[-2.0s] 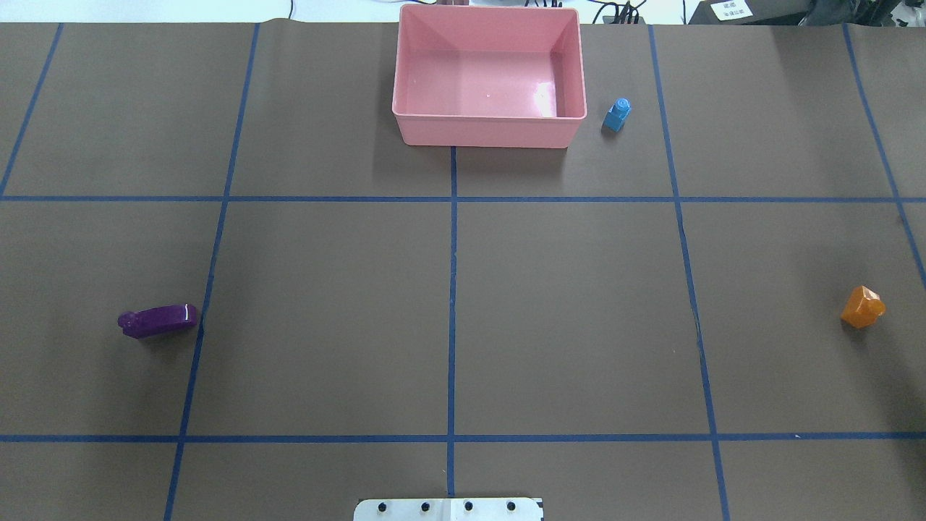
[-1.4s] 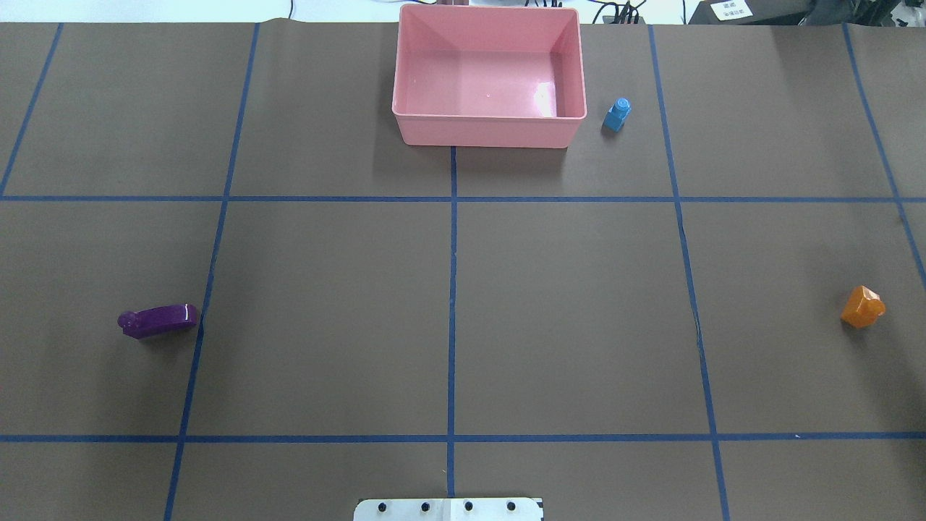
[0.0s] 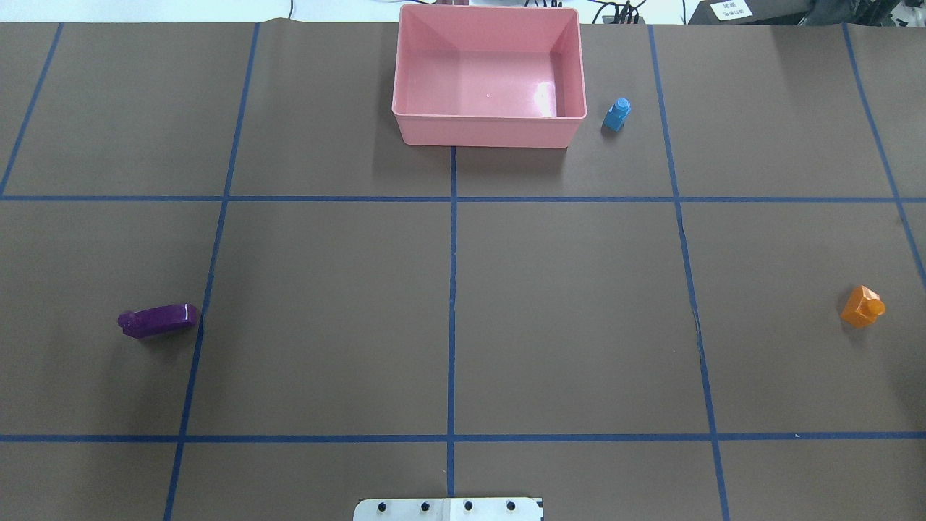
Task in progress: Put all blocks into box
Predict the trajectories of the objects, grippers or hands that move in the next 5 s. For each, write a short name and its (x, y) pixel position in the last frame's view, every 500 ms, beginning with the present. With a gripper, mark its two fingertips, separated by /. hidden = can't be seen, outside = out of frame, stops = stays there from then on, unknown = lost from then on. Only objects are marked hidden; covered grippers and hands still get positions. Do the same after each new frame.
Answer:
green block: hidden hidden hidden hidden hidden hidden (899, 152) (739, 74) (601, 31) (529, 54) (522, 86)
robot's right gripper: outside outside outside outside outside outside (890, 158)/(910, 160) (725, 77)/(745, 80) (580, 32)/(601, 35) (517, 58)/(535, 63) (503, 60)/(538, 70)

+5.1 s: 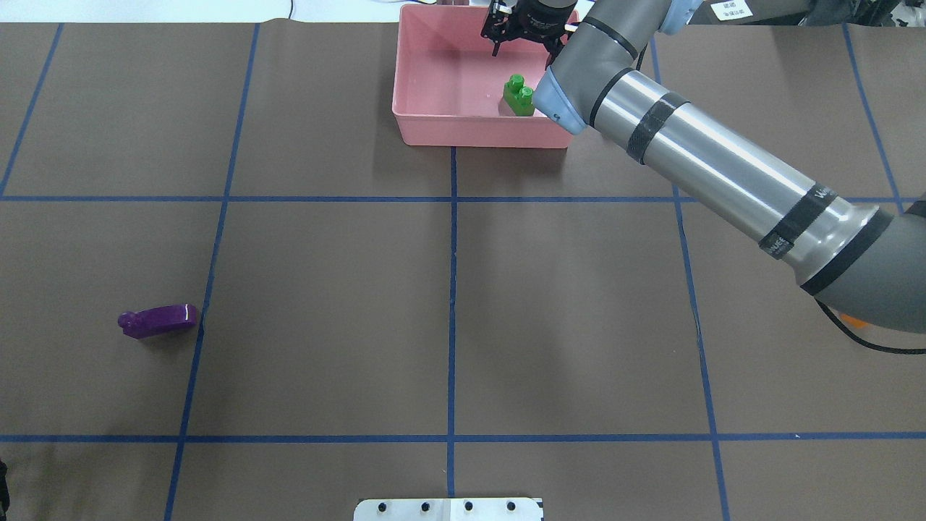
long blue block: hidden hidden hidden (36, 468) (144, 300) (238, 144) (343, 45) (413, 30) (442, 62) (470, 93) (483, 109)
orange block: (862, 307) (862, 307) (862, 307) (862, 307) (862, 307) (862, 307) (862, 307) (855, 301) (840, 289) (825, 276) (755, 201)
robot's left gripper: outside outside outside (17, 489)/(26, 507) (143, 287)/(158, 299) (227, 104)/(246, 113) (341, 2)/(361, 4) outside (436, 8)/(455, 7) (415, 22)/(460, 21) (276, 94)/(328, 114)
robot's right gripper: (499, 56)/(542, 67) (518, 40)/(568, 56) (630, 88)/(677, 104) (720, 146)/(767, 155) (798, 199)/(847, 208) (853, 260)/(906, 272) (857, 280)/(909, 297) (838, 287)/(890, 307) (833, 298)/(883, 319) (834, 303)/(854, 312) (740, 207)/(758, 216)

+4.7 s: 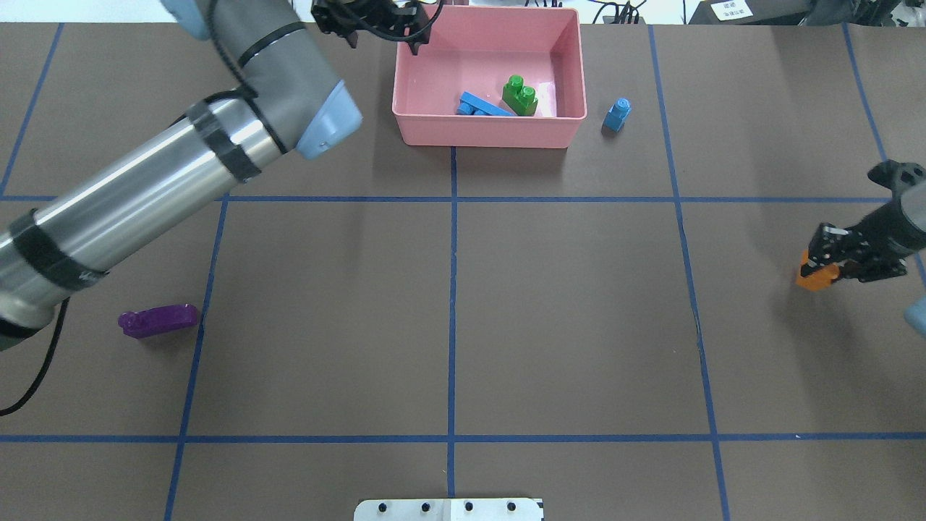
orange block: (817, 271) (699, 141) (595, 59) (529, 44) (512, 61) stops
purple block: (159, 321) (159, 321) (159, 321) (159, 321) (159, 321) (159, 321) (158, 317) (176, 289) (217, 236) (267, 180) (321, 120)
robot's left gripper: (358, 44)/(414, 50) (212, 141)/(259, 170) (117, 223)/(153, 264) (99, 290)/(124, 337) (146, 293)/(164, 343) (157, 283)/(173, 332) (149, 294)/(163, 334) (166, 290)/(177, 307) (218, 227)/(234, 242) (232, 201)/(248, 215) (291, 123)/(312, 133)
robot's right gripper: (805, 276)/(823, 284) (683, 141)/(702, 149) (574, 55)/(590, 65) (515, 42)/(538, 57) (502, 33)/(544, 62) (510, 35)/(552, 64) (557, 5)/(599, 36) (608, 40)/(651, 65) (612, 84)/(655, 104) (604, 97)/(646, 116) (601, 110)/(636, 125)

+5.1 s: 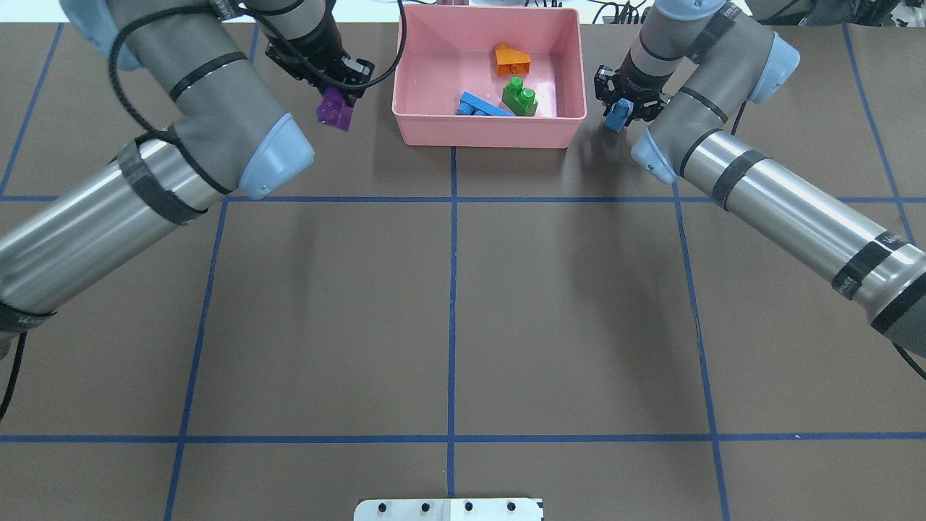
purple block: (337, 103) (414, 53) (430, 79) (424, 84) stops
small blue block: (616, 114) (623, 72) (597, 25) (550, 70) (540, 72) (541, 61) stops
robot's left gripper: (327, 98)/(347, 105) (406, 35)/(426, 35) (410, 30)/(443, 30) (377, 15)/(429, 11) (230, 7)/(280, 7) (57, 87)/(102, 103) outside outside outside outside outside
robot's right gripper: (606, 113)/(627, 123) (620, 70)/(635, 78) (584, 21)/(600, 33) (535, 43)/(556, 58) (558, 41)/(601, 74) (711, 43)/(755, 76) (882, 139)/outside outside outside outside outside

